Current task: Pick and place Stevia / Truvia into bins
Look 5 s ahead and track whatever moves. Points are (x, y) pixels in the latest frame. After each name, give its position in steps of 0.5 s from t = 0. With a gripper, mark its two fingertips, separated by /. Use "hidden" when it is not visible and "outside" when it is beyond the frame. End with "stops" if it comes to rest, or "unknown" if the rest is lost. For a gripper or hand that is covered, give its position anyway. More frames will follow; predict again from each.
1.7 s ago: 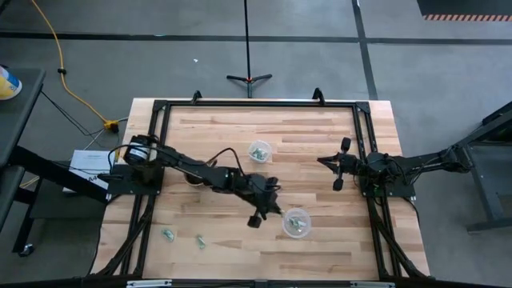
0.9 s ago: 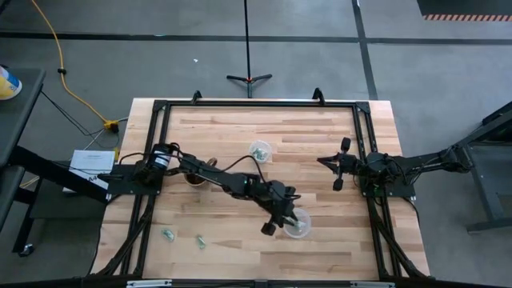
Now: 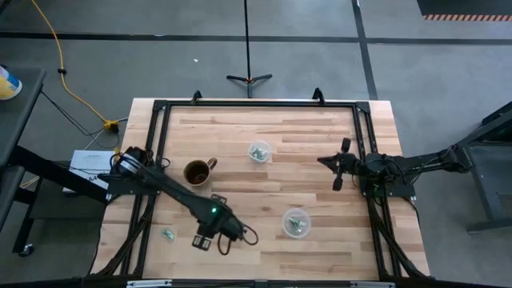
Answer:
robot's left gripper: (213, 219)/(209, 229) (208, 236)/(204, 247) (203, 235)/(200, 245) (202, 237)/(200, 243) (241, 233)/(240, 234) (289, 212)/(289, 214) (299, 218)/(298, 220) (289, 210)/(284, 223) (206, 208)/(204, 221) (179, 224)/(178, 239) (168, 227)/(167, 241)

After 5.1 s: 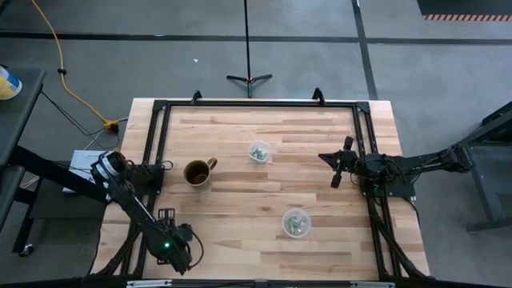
robot's left gripper: (168, 227)/(167, 241) (167, 232)/(166, 239) (208, 234)/(207, 235) (266, 213)/(265, 214) (291, 212)/(291, 214) (297, 218)/(295, 224) (286, 188)/(285, 199) (237, 161)/(238, 162) (207, 151)/(207, 152) (198, 154)/(198, 156) (200, 155)/(201, 156)
robot's right gripper: (318, 155)/(318, 155) (318, 155)/(318, 155) (318, 156)/(318, 155) (318, 156)/(318, 155) (318, 156)/(318, 155) (318, 156)/(318, 155) (318, 155)/(318, 155) (318, 155)/(318, 155) (318, 155)/(318, 155) (316, 165)/(316, 165) (317, 166)/(317, 166)

